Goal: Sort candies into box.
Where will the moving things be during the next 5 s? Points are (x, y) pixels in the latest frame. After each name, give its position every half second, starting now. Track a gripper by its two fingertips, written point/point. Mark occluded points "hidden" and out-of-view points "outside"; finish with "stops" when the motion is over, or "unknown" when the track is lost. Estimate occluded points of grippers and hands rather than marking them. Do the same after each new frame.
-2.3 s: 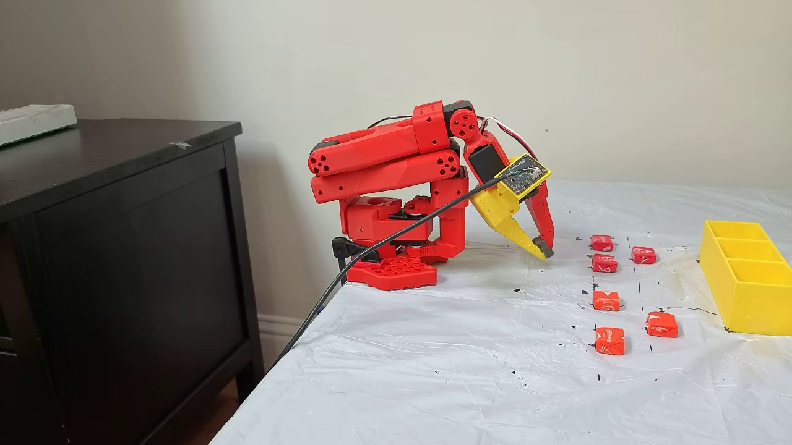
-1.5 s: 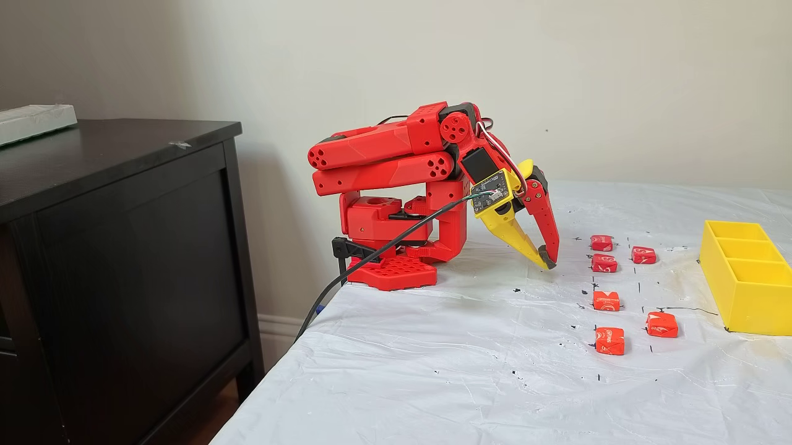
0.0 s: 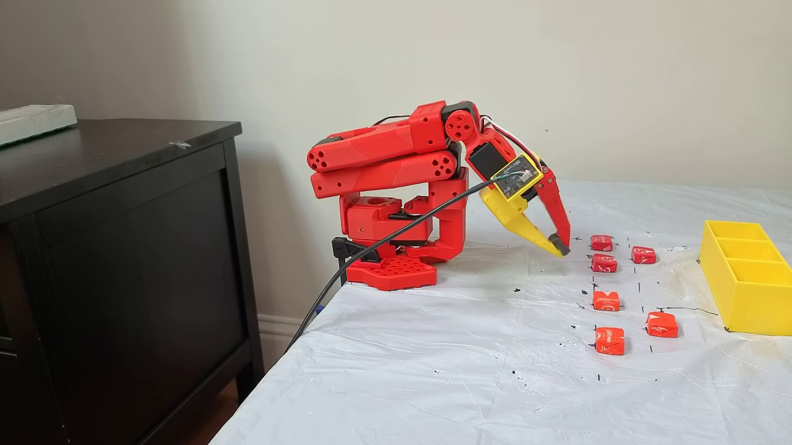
red wrapped candy: (601, 242) (601, 242) (601, 242) (601, 242) (601, 242) (601, 242) (600, 242) (599, 242) (610, 232) (629, 215) (648, 197)
red and yellow gripper: (562, 256)/(567, 252) (562, 203)/(568, 200) (563, 151)/(569, 147) (567, 153)/(585, 150) (573, 192)/(611, 189) (577, 220)/(625, 218) (577, 232)/(622, 231) (578, 244)/(619, 244) (591, 239)/(628, 239) (612, 222)/(647, 221) (634, 206)/(665, 204)

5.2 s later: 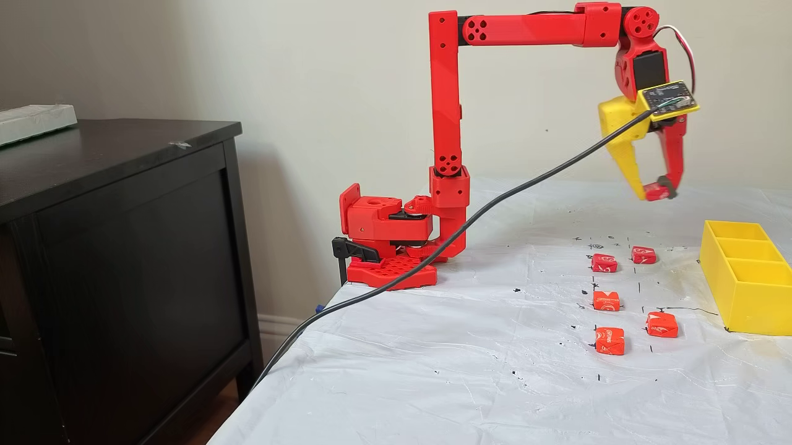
red wrapped candy: (656, 190) (715, 186) (739, 195) (736, 206) hidden hidden hidden hidden hidden hidden hidden
red and yellow gripper: (642, 199)/(672, 197) (704, 197)/(733, 188) (728, 207)/(758, 196) (725, 216)/(756, 206) (724, 222)/(777, 194) (707, 224)/(746, 206) (656, 221)/(668, 219) (627, 232)/(659, 230) (618, 243)/(673, 239) (612, 253)/(666, 251) (615, 257)/(664, 256)

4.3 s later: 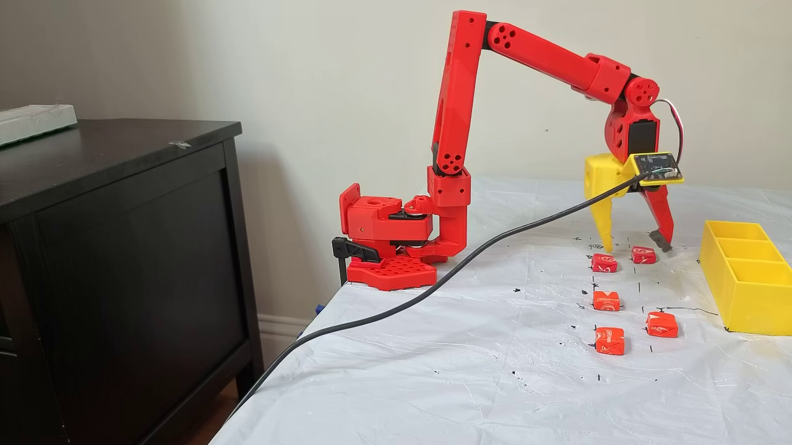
red wrapped candy: (643, 255) (643, 255) (643, 255) (639, 256) (659, 226) (716, 187) (745, 198) hidden hidden hidden hidden
red and yellow gripper: (610, 252)/(667, 250) (614, 255)/(665, 254) (618, 258)/(663, 258) (622, 260)/(655, 260) (644, 231)/(674, 228) (702, 195)/(733, 185) (731, 207)/(765, 196) (735, 216)/(779, 201) (734, 222)/(790, 202) (718, 221)/(768, 203) (670, 219)/(685, 218)

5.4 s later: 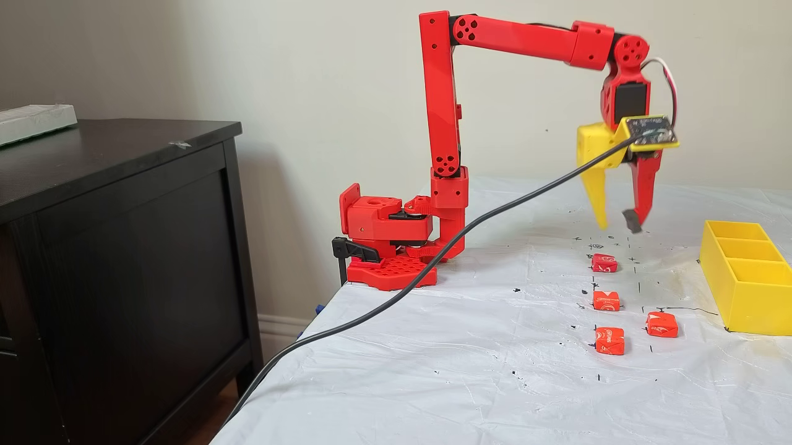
red wrapped candy: (604, 263) (604, 263) (604, 263) (606, 263) (627, 238) (682, 224) (750, 225) (755, 234) (761, 237) hidden hidden
red and yellow gripper: (604, 230)/(636, 231) (588, 248)/(648, 250) (583, 263)/(640, 265) (589, 268)/(629, 268) (611, 244)/(642, 242) (666, 231)/(700, 229) (734, 232)/(772, 229) (737, 241)/(777, 239) (744, 244)/(787, 226) (742, 243)/(791, 210) (699, 238)/(717, 232)

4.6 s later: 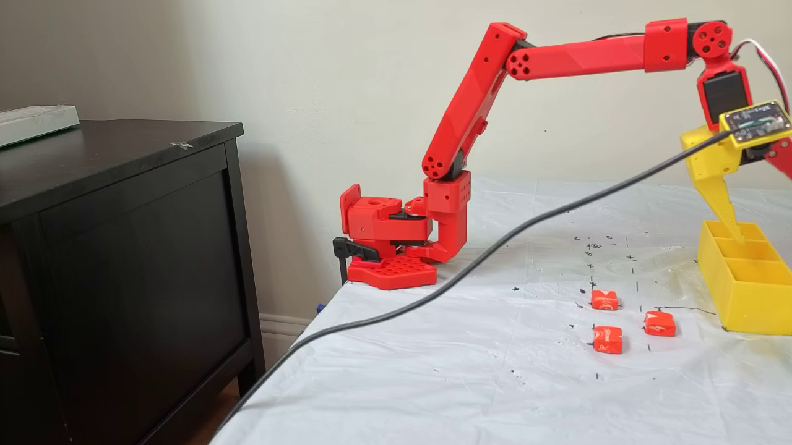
orange wrapped candy: (606, 300) (606, 300) (606, 300) (606, 300) (606, 300) (606, 300) (604, 300) (602, 288) (626, 244) (679, 181) (724, 172)
red and yellow gripper: (741, 242)/(791, 213) (688, 237)/(698, 237) (635, 252)/(669, 253) (594, 268)/(652, 269) (586, 286)/(651, 283) (582, 299)/(647, 300) (584, 303)/(630, 305) (586, 292)/(618, 292) (609, 248)/(641, 245) (663, 189)/(697, 180) (710, 182)/(742, 170)

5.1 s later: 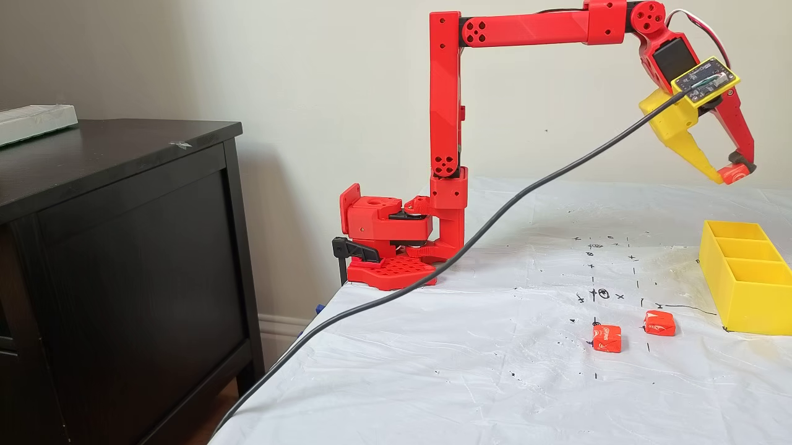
orange wrapped candy: (733, 173) (728, 195) hidden hidden hidden hidden hidden hidden hidden hidden hidden
red and yellow gripper: (719, 183)/(751, 171) (714, 205)/(745, 194) (716, 210)/(761, 190) (717, 213)/(791, 167) (698, 219)/(721, 214) (663, 234)/(673, 232) (637, 267)/(646, 265) (624, 287)/(668, 288) (636, 304)/(705, 302) (631, 318)/(699, 318) (635, 325)/(683, 326)

